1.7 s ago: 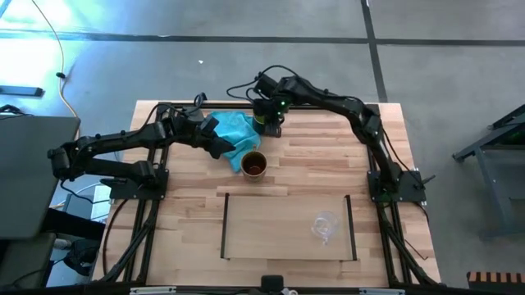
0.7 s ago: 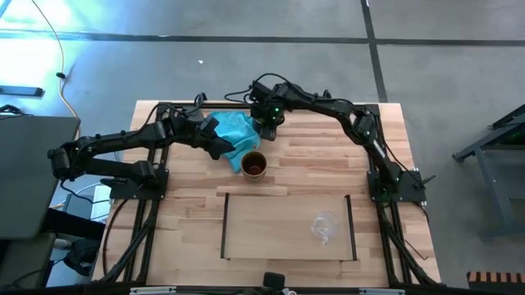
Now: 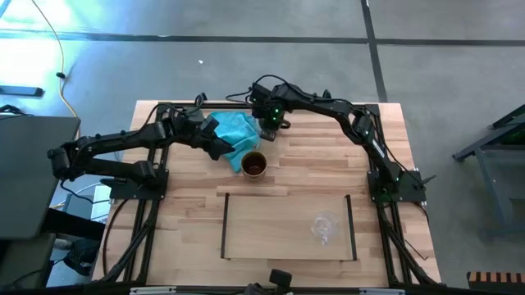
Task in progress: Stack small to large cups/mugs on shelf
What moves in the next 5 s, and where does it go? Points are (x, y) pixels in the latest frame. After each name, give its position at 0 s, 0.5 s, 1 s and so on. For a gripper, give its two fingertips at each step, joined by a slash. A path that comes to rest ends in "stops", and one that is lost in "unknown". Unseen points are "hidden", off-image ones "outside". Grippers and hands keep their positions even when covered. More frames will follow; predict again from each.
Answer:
dark mug with green interior: (271, 120) (281, 124) (289, 127) (287, 131) (284, 135) (283, 138) stops
robot's right gripper: (269, 126)/(269, 126) (276, 116)/(276, 116) (281, 126)/(281, 126) (278, 131)/(278, 131) (275, 138)/(275, 138) (273, 139)/(275, 138) (271, 141)/(276, 138) (273, 141)/(277, 137) (277, 139)/(280, 135) (281, 137)/(281, 132) (279, 128)/(278, 123)

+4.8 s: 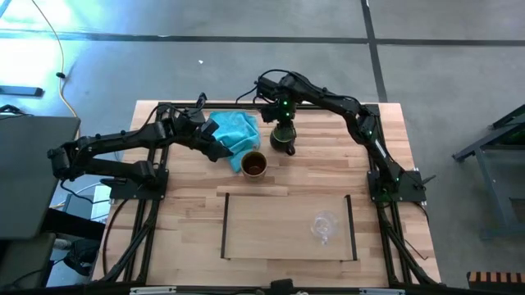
dark mug with green interior: (283, 140) (283, 140) (283, 140) (283, 140) (284, 139) (285, 139) (284, 138) (281, 142) (279, 149) (279, 158) (279, 171)
robot's right gripper: (282, 131)/(281, 126) (281, 127)/(281, 121) (281, 128)/(280, 122) (280, 130)/(280, 125) (286, 127)/(286, 127) (288, 127)/(288, 127) (288, 122)/(288, 122) (285, 125)/(285, 125) (283, 133)/(283, 133) (281, 142)/(281, 142) (284, 151)/(284, 151)

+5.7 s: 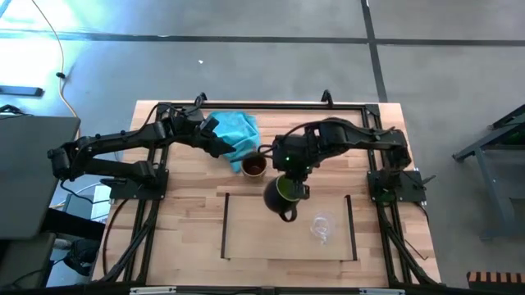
dark mug with green interior: (282, 196) (287, 194) (295, 203) (302, 209) (302, 214) (293, 219) (286, 222) stops
robot's right gripper: (286, 177)/(286, 177) (291, 171)/(291, 171) (293, 181)/(293, 181) (306, 191)/(306, 190) (301, 195)/(301, 195) (293, 200)/(293, 200) (285, 199)/(285, 199) (286, 203)/(286, 203) stops

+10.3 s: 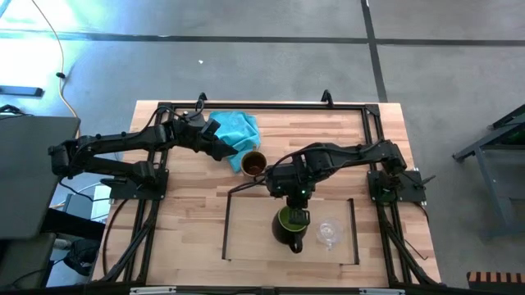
robot's right gripper: (291, 208)/(291, 208) (291, 212)/(291, 211) (291, 214)/(291, 211) (292, 213)/(292, 208) (292, 213)/(292, 208) (292, 213)/(292, 207) (293, 215)/(293, 209) (288, 214)/(288, 208) (285, 214)/(284, 208) stops

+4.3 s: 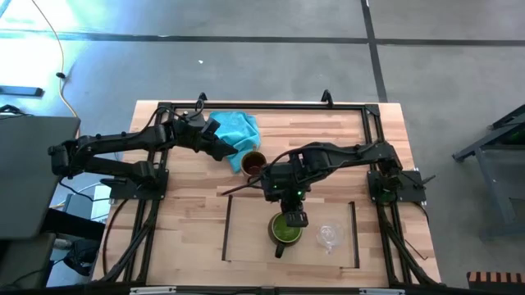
robot's right gripper: (283, 215)/(282, 208) (283, 217)/(282, 211) (285, 213)/(285, 212) (286, 211)/(286, 211) (286, 213)/(286, 213) (286, 213)/(286, 213) (286, 213)/(286, 213) (284, 215)/(284, 215) stops

